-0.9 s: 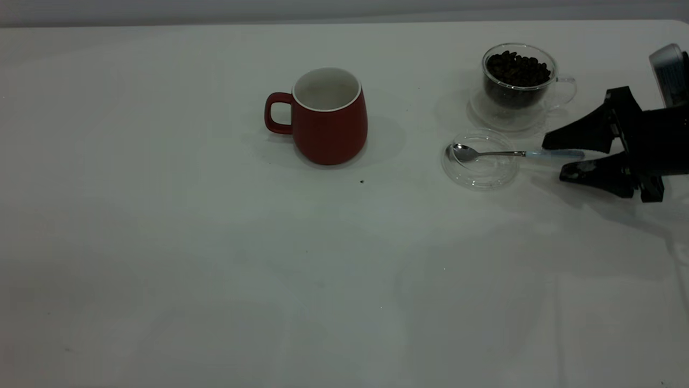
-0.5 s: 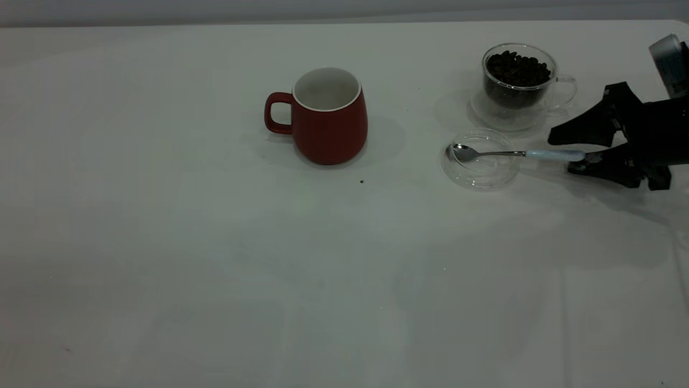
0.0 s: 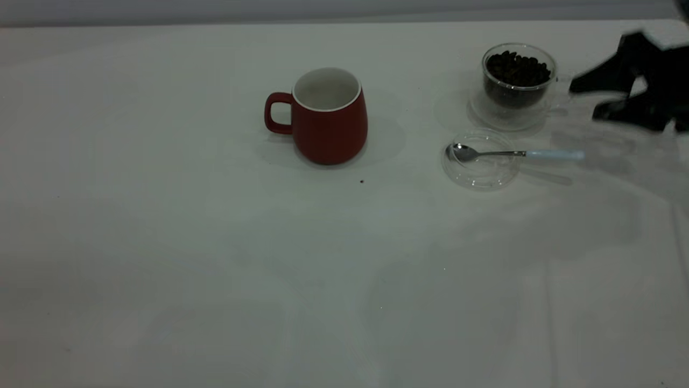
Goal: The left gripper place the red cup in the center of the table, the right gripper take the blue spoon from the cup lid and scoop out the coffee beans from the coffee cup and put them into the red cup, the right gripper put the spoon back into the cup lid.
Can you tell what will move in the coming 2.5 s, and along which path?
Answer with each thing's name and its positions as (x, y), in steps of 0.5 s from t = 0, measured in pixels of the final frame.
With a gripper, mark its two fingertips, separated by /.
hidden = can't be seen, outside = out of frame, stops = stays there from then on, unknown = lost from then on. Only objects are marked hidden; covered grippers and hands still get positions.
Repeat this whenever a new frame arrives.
robot's right gripper: (574, 84)/(595, 113) outside outside outside outside outside

